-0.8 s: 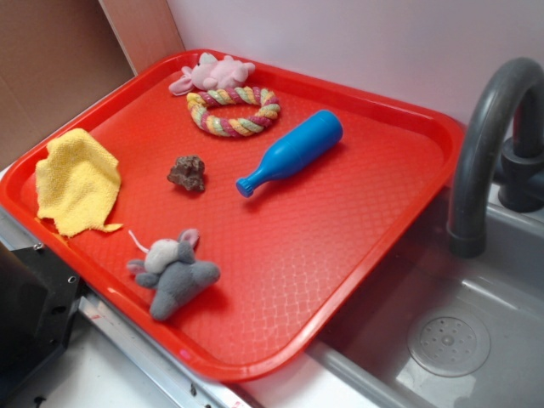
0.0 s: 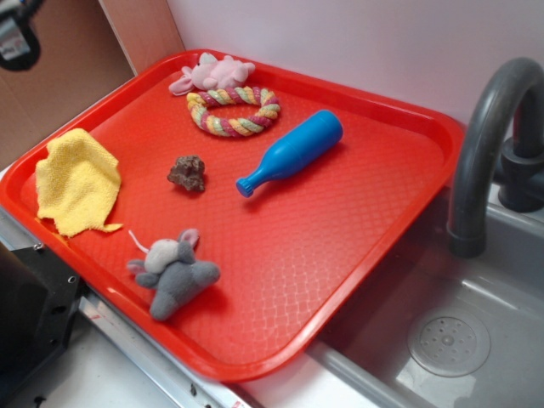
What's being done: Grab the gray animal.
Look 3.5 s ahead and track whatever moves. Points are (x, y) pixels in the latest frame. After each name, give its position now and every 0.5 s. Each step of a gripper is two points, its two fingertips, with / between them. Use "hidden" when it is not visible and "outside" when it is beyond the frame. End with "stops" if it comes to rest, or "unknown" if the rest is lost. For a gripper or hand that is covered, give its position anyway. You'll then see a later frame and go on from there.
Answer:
gray plush animal: (174, 274) (174, 274) (174, 274) (176, 273) (192, 266) (200, 244) (148, 183) (68, 53)
robot's right gripper: (14, 25)/(24, 66) (124, 73)/(90, 133) (145, 169)/(85, 223) (165, 239)/(115, 290) (197, 273)/(152, 322) (197, 282)/(170, 322) (145, 208)/(133, 245) (43, 54)/(56, 71)

